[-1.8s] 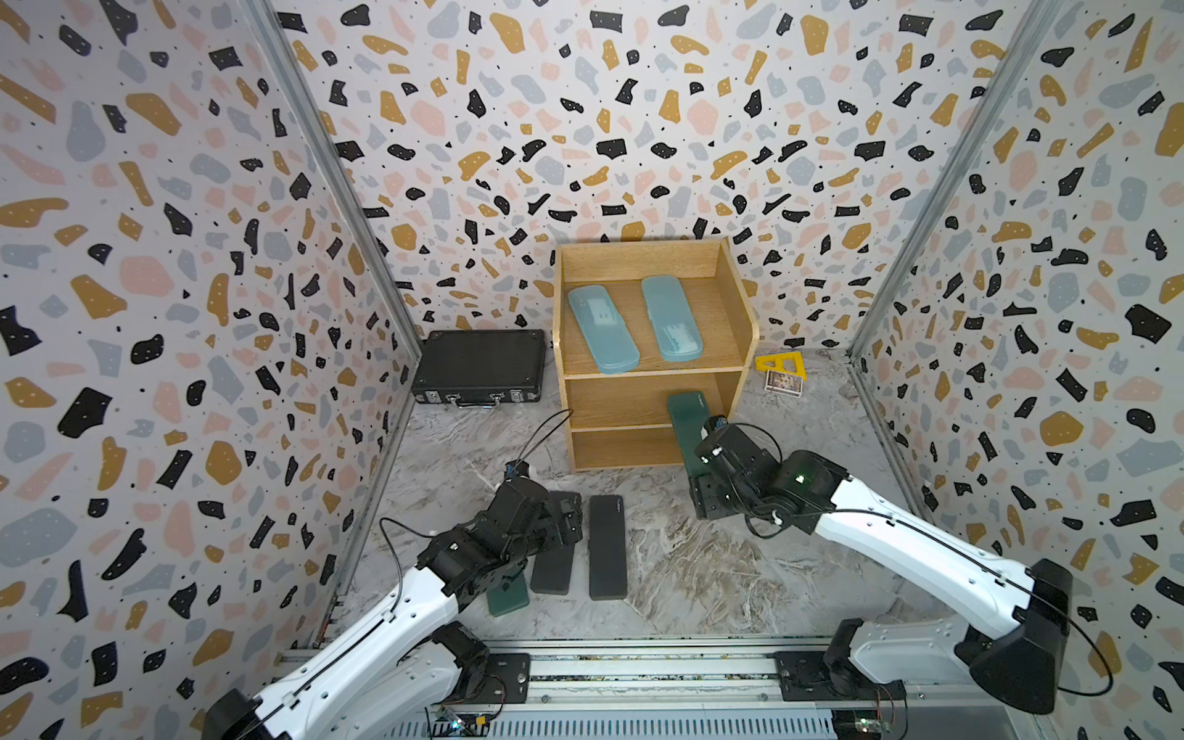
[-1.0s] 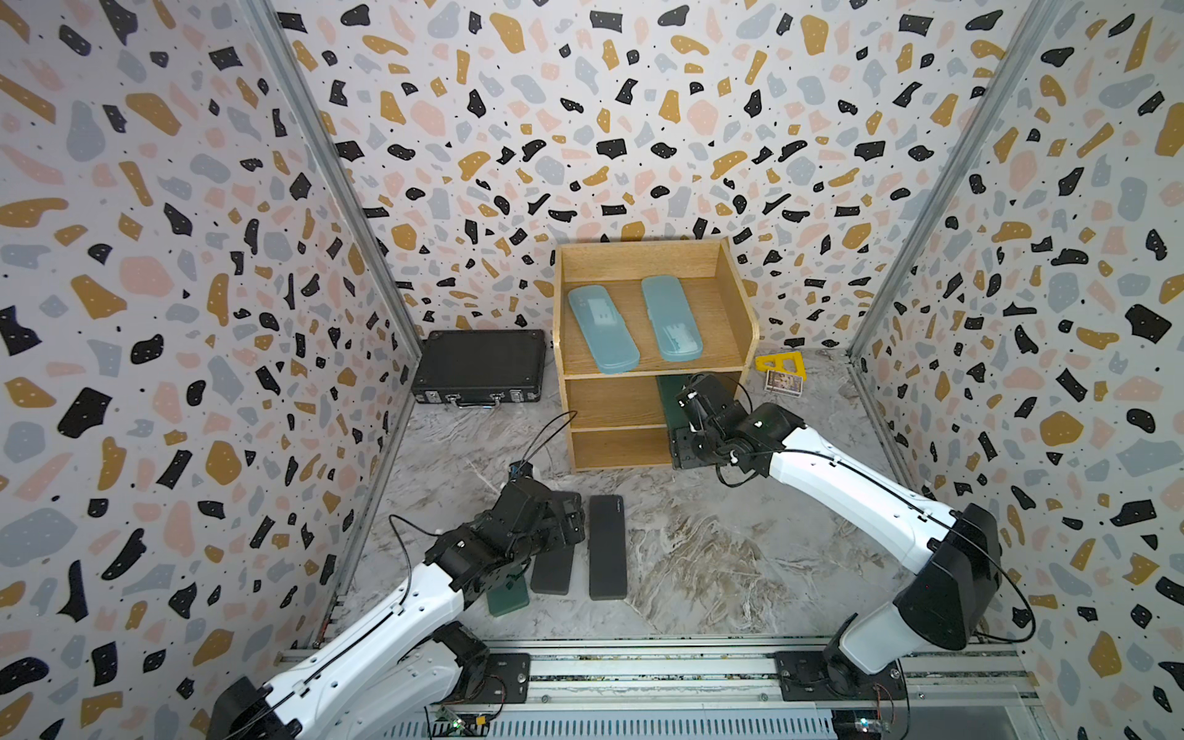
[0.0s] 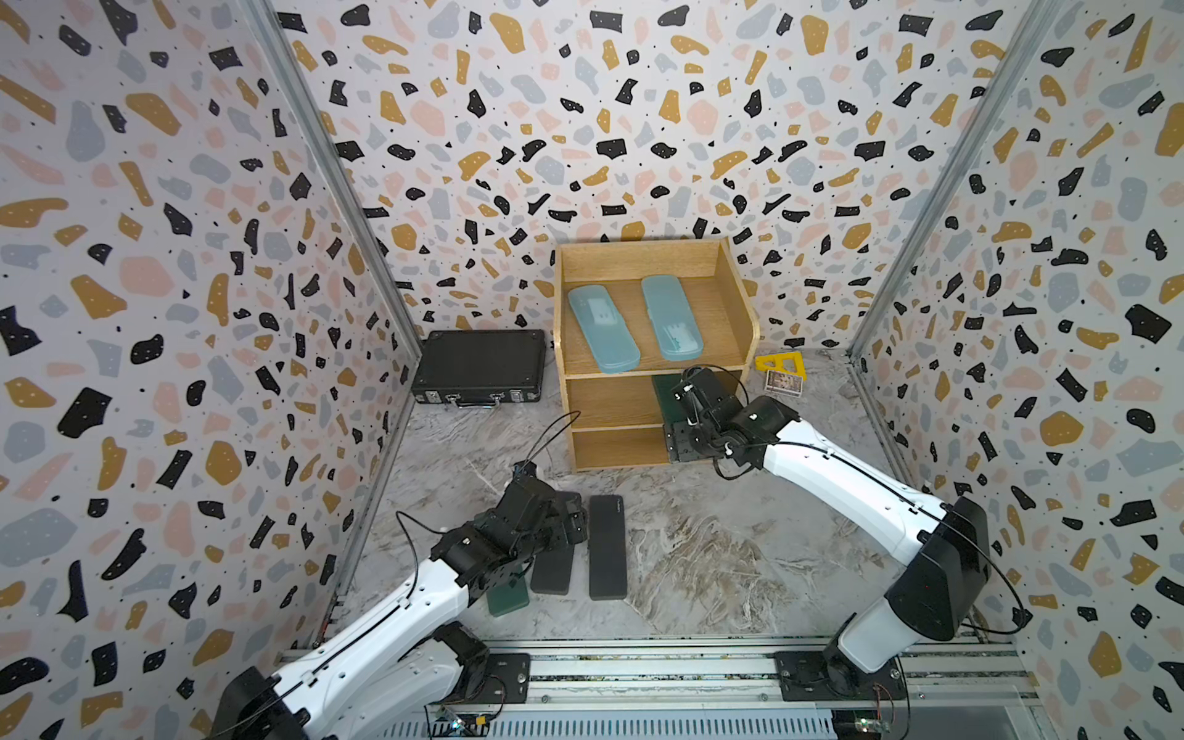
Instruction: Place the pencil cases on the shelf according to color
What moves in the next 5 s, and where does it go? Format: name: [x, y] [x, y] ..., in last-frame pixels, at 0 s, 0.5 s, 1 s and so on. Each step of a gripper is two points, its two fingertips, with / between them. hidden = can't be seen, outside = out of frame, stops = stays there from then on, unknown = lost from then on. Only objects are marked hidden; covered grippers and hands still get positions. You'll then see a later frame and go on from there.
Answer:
black pencil case: [607, 546] [607, 546] [607, 546] [607, 546] [607, 546] [607, 546] [607, 546] [607, 546] [607, 546] [610, 546] [637, 546]
robot's left gripper: [542, 524]/[586, 512] [540, 524]/[585, 512] [534, 523]/[579, 511] [531, 526]/[576, 514] [532, 533]/[577, 522] [538, 533]/[582, 522] [540, 534]/[584, 523] [549, 537]/[592, 527] [571, 534]/[614, 529] [593, 532]/[636, 528] [632, 523]/[675, 519]
robot's right gripper: [670, 440]/[710, 434] [669, 432]/[712, 426] [705, 444]/[747, 439] [711, 479]/[718, 479] [686, 465]/[693, 465] [678, 448]/[684, 447] [675, 434]/[683, 433] [680, 435]/[710, 429] [730, 496]/[768, 487] [745, 524]/[785, 516] [751, 523]/[792, 515]

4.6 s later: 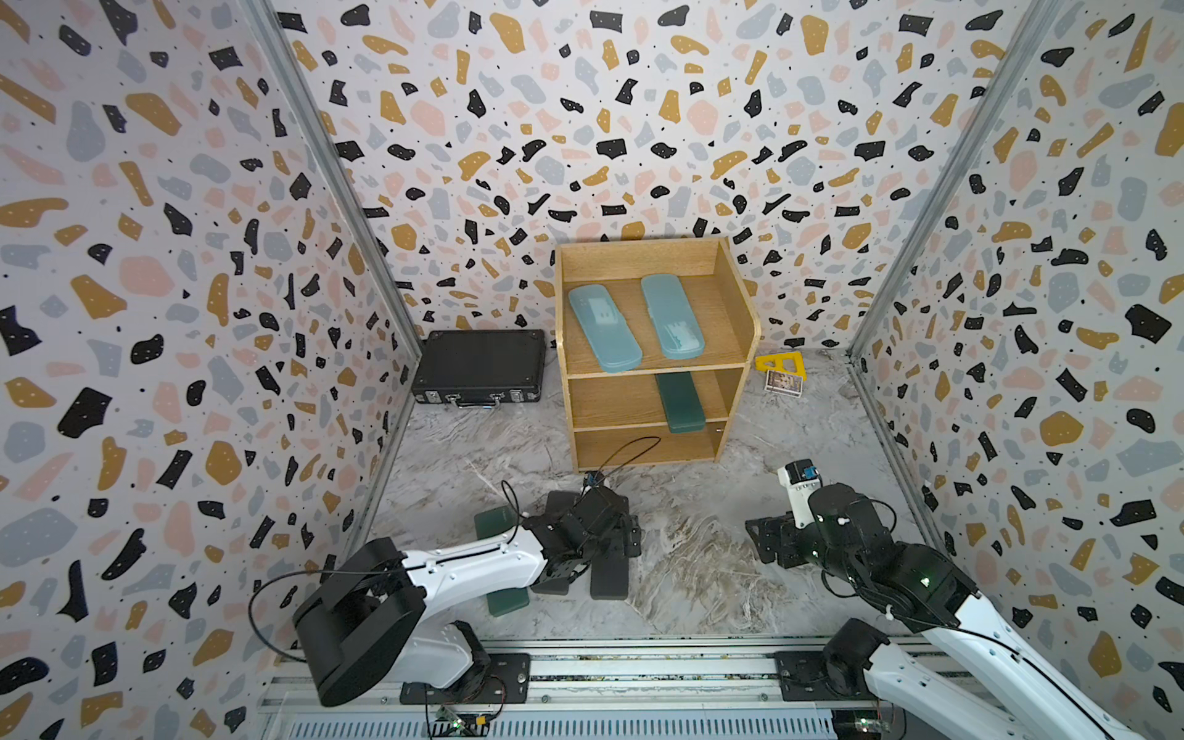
black pencil case: [610, 546] [644, 546] [644, 544] [657, 542] [674, 540] [684, 538] [684, 538] [684, 538] [684, 538] [690, 536] [694, 535]
black pencil case: [557, 542] [557, 542] [557, 542] [557, 542] [557, 542] [557, 542] [557, 542] [572, 543] [612, 546] [640, 545] [649, 544]
robot's left gripper: [597, 533]/[641, 530] [630, 522]/[674, 518] [606, 538]/[652, 546] [623, 557]/[668, 569] [667, 546]/[714, 556] [539, 525]/[591, 526] [520, 537]/[569, 532] [545, 539]/[591, 538] [577, 543]/[623, 540] [629, 530]/[675, 527] [522, 541]/[573, 531]

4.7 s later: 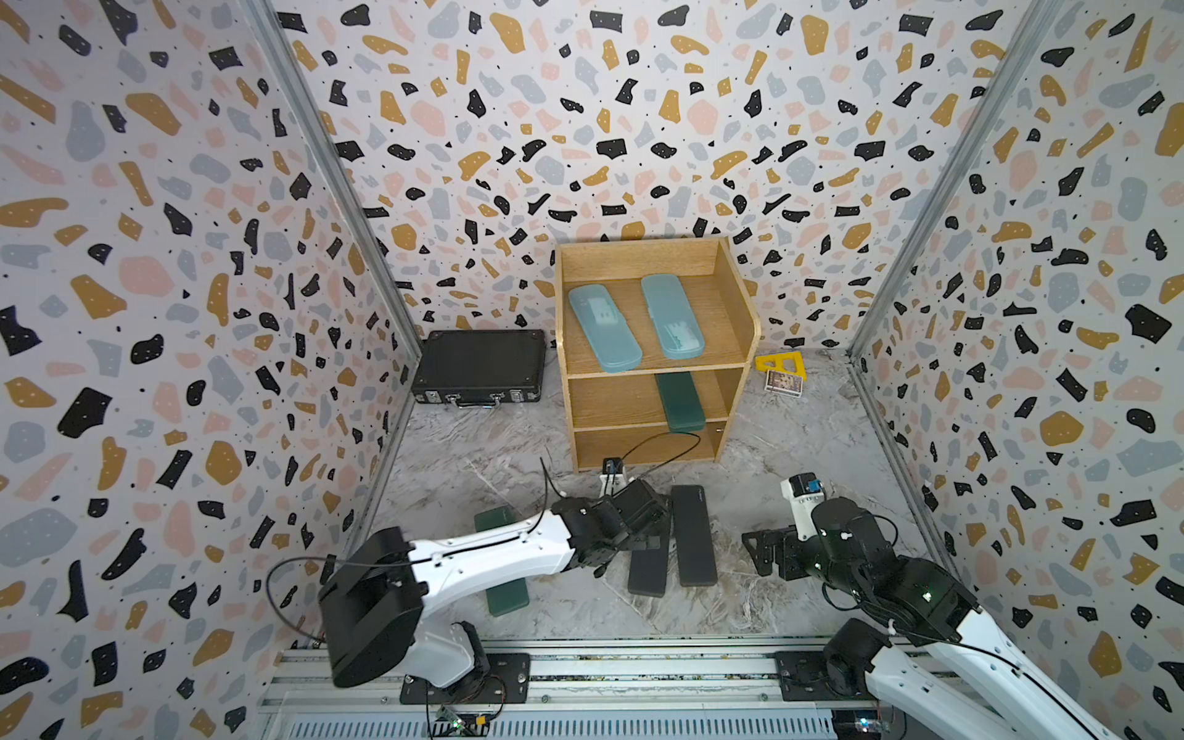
dark green pencil case: [501, 561] [501, 561] [501, 561] [501, 560] [502, 559] [504, 558] [513, 553] [536, 542] [559, 531] [577, 522] [576, 523]
robot's left gripper: [602, 522]/[651, 519] [483, 561]/[534, 542] [483, 568]/[530, 544] [490, 561]/[536, 540] [481, 565]/[527, 541] [475, 576]/[522, 551] [506, 569]/[551, 546] [570, 542]/[614, 524] [515, 532]/[563, 511] [480, 544]/[527, 518] [479, 539]/[524, 512]
robot's right gripper: [743, 538]/[788, 530] [722, 539]/[764, 529] [709, 545]/[747, 535] [714, 550]/[752, 539] [718, 551]/[757, 540] [716, 554]/[755, 542] [723, 558]/[762, 546] [722, 557]/[763, 546] [679, 537]/[715, 516] [634, 547]/[664, 510] [599, 552]/[626, 512]

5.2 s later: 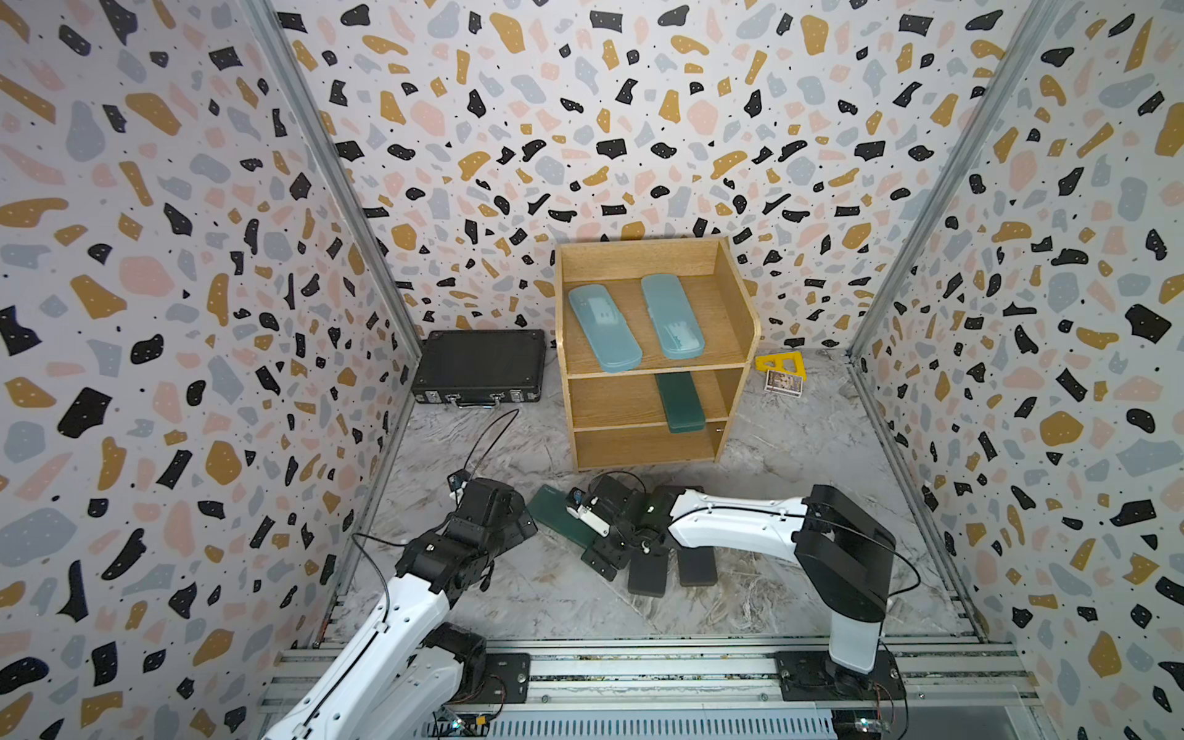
dark green pencil case: [575, 524] [573, 524] [571, 524] [577, 525] [595, 520] [622, 500] [635, 485] [633, 455] [628, 424] [614, 403] [614, 397]
robot's right gripper: [591, 562]/[617, 521] [596, 565]/[624, 525] [593, 566]/[622, 528] [599, 560]/[621, 534] [615, 559]/[640, 534] [638, 547]/[667, 525] [652, 538]/[684, 519] [643, 510]/[677, 495] [633, 470]/[668, 460] [618, 461]/[652, 452] [614, 450]/[648, 443]

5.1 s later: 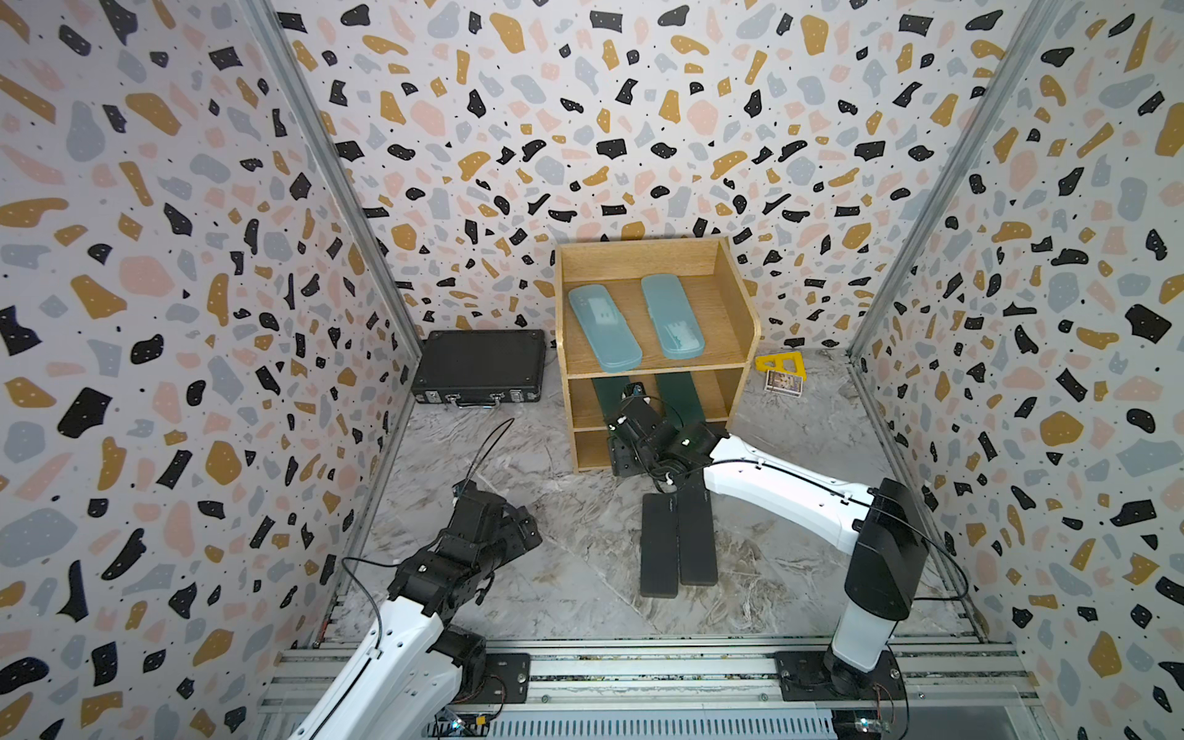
robot's left gripper: [491, 544]/[533, 520] [493, 542]/[536, 519] [493, 542]/[536, 519] [493, 542]/[536, 519] [514, 531]/[552, 512] [540, 501]/[573, 483] [589, 471]/[627, 460] [605, 453]/[635, 444] [602, 448]/[632, 442] [594, 443]/[625, 437] [606, 470]/[635, 469]
robot's right gripper: [614, 450]/[648, 443] [612, 439]/[646, 434] [607, 438]/[646, 433] [607, 438]/[649, 430] [637, 449]/[678, 439] [692, 463]/[703, 461] [696, 448]/[703, 447] [697, 438]/[703, 438] [689, 440]/[693, 440] [684, 438]/[687, 438] [680, 433]/[684, 433]

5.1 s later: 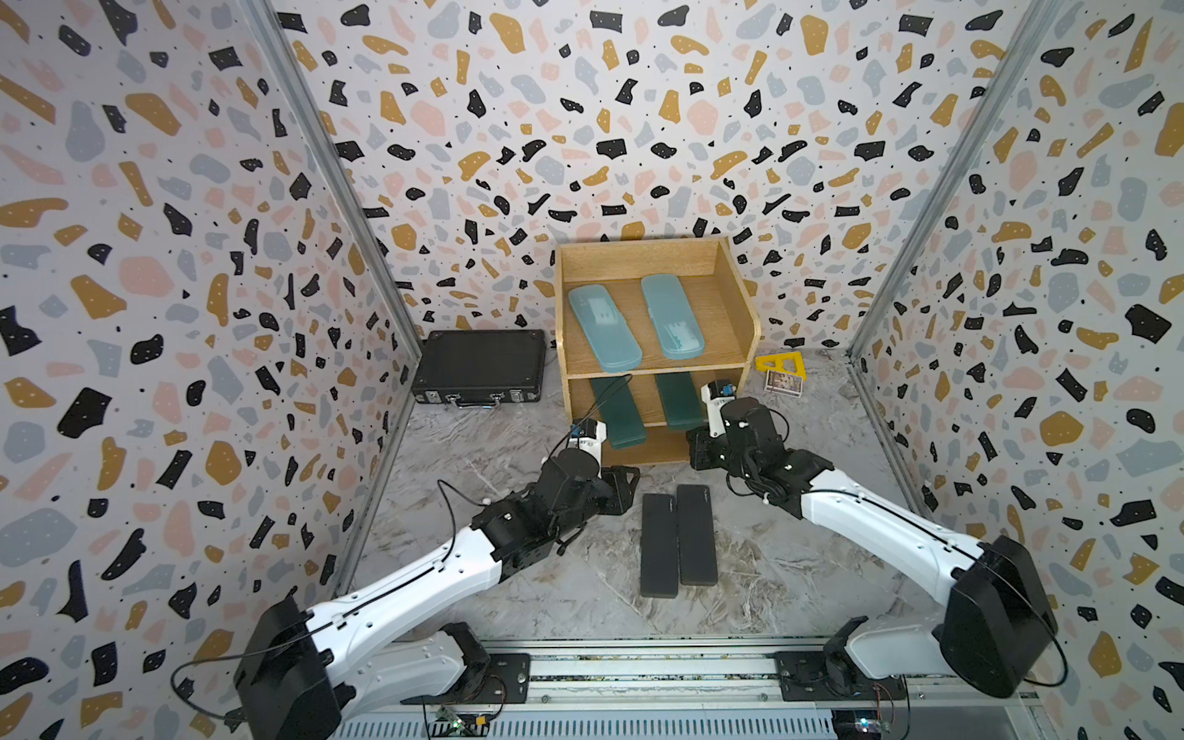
robot's left gripper: [618, 470]/[638, 470] [619, 463]/[640, 462] [606, 440]/[628, 437] [584, 443]/[625, 441] [542, 498]/[588, 495] [537, 524]/[582, 518] stops
robot's right gripper: [687, 434]/[692, 433] [711, 452]/[716, 451] [726, 461]/[731, 460] [714, 482]/[747, 477] [704, 527]/[751, 524] [692, 559]/[741, 555] [680, 564]/[728, 558] [691, 567]/[739, 562] [699, 576]/[747, 570] stops

